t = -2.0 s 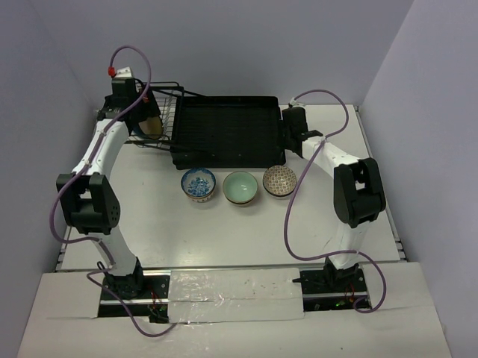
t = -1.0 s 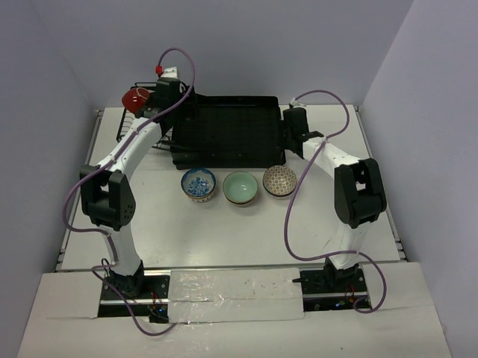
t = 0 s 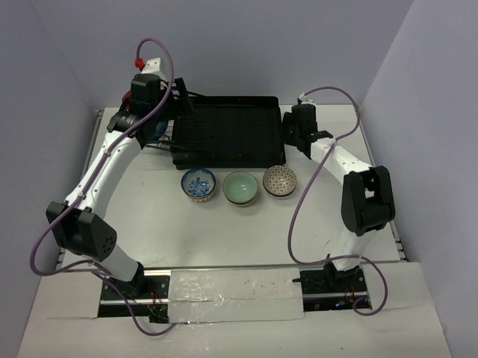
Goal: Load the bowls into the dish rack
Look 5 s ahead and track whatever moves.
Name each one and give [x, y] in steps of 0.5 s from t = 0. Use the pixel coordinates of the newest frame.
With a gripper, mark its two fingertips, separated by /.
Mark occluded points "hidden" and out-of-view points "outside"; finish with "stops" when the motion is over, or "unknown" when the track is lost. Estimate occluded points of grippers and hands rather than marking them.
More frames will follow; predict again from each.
robot's left gripper: [167, 109]/[192, 104] [182, 135]/[207, 132] [207, 159]/[231, 159] [215, 165]/[238, 166] [213, 165]/[237, 166] [211, 165]/[235, 165] [207, 159]/[231, 161] [202, 156]/[227, 159] [197, 157]/[222, 159] stops
robot's right gripper: [280, 135]/[291, 138] [287, 134]/[304, 139] [291, 168]/[305, 174] [291, 176]/[299, 180] [293, 180]/[297, 181] [293, 178]/[293, 178] [295, 177]/[296, 177] [292, 180]/[293, 180] [291, 181]/[293, 181] [291, 182]/[293, 182] [294, 177]/[295, 177]

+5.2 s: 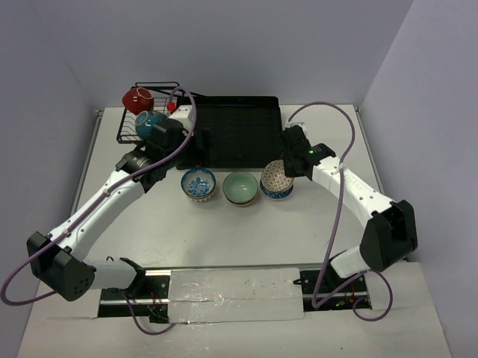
brown patterned bowl: [278, 176] [273, 145] [262, 110] [261, 94] [259, 94] [259, 96] [259, 101] [258, 106] stops
robot's left gripper: [191, 153]/[216, 154] [169, 146]/[195, 144] [152, 143]/[177, 137] [151, 144]/[175, 138] stops
robot's right gripper: [295, 172]/[295, 171] [293, 127]/[294, 127] [267, 102]/[267, 102] [268, 88]/[268, 88] [264, 90]/[264, 89] [263, 92]/[263, 92] [260, 98]/[260, 98] [259, 102]/[261, 98] [267, 101]/[273, 94] [304, 91]/[332, 92] [291, 164]/[310, 171]

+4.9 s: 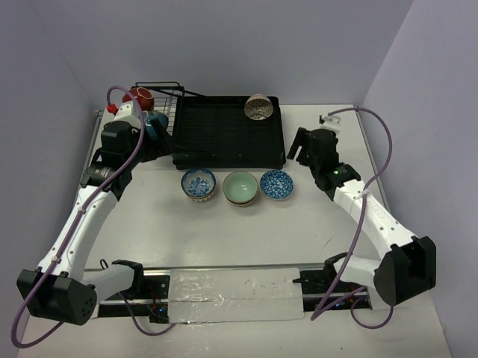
blue geometric patterned bowl: [276, 185] [276, 185] [276, 185] [282, 172] [269, 128] [260, 114] [258, 116] [260, 114] [259, 115] stops
robot's right gripper: [293, 147]/[313, 153] [285, 182]/[298, 188] [290, 187]/[292, 187] [299, 176]/[299, 176] [288, 117]/[288, 117] [271, 108]/[271, 108] [263, 108]/[263, 108] [264, 107]/[264, 107] [263, 108]/[263, 108] [262, 112]/[264, 107] [271, 112]/[281, 103]

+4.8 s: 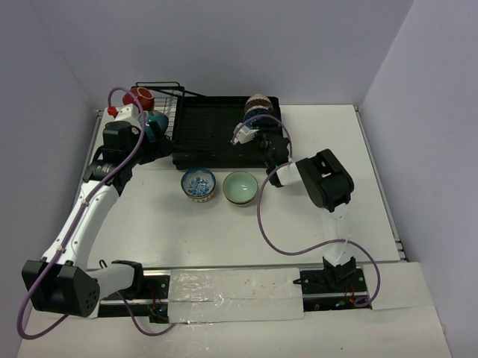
pale green bowl: [240, 187] [240, 187] [240, 187] [240, 187] [240, 187] [240, 187] [244, 179] [253, 147] [259, 129] stops
robot's right gripper: [265, 115]/[269, 108] [284, 107]/[312, 104] [265, 143]/[289, 144] [256, 183]/[271, 184] [252, 185]/[260, 185] [256, 185]/[257, 185] [259, 177]/[260, 177] [272, 134]/[273, 133] [265, 122]/[266, 121] [265, 124]/[265, 123] [262, 126]/[263, 125]

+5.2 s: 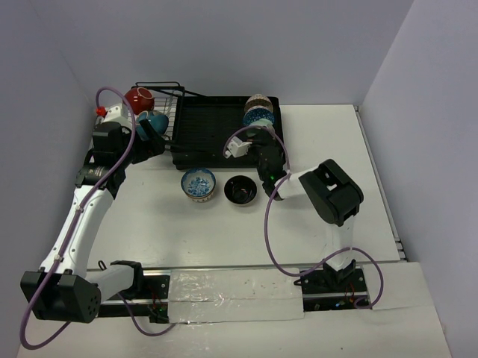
tan bowl with black interior: [240, 191] [240, 191] [240, 191] [240, 191] [240, 191] [240, 191] [242, 190] [237, 177] [228, 153] [223, 132] [219, 110]
robot's left gripper: [140, 149]/[164, 141] [140, 149]/[164, 141] [142, 149]/[165, 141] [164, 159]/[188, 152] [211, 174]/[234, 173] [222, 183]/[239, 183] [225, 186]/[234, 186] [226, 180]/[226, 180] [210, 112]/[210, 112] [214, 95]/[214, 95] [212, 92]/[213, 92]
robot's right gripper: [263, 127]/[263, 127] [263, 126]/[268, 118] [273, 120]/[287, 111] [286, 116]/[316, 118] [285, 159]/[308, 165] [288, 165]/[310, 172] [287, 167]/[310, 173] [288, 167]/[309, 174] [287, 167]/[309, 172] [286, 170]/[307, 175] [285, 174]/[306, 178]

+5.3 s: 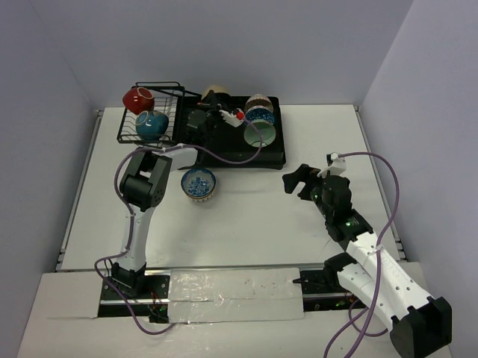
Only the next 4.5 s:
tan bowl with black interior: [216, 97] [222, 103] [224, 101] [225, 100] [224, 101] [225, 103] stops
robot's left gripper: [214, 91]/[214, 91] [222, 98]/[222, 98] [223, 94]/[223, 94] [223, 95]/[223, 95] [224, 96]/[224, 96] stops

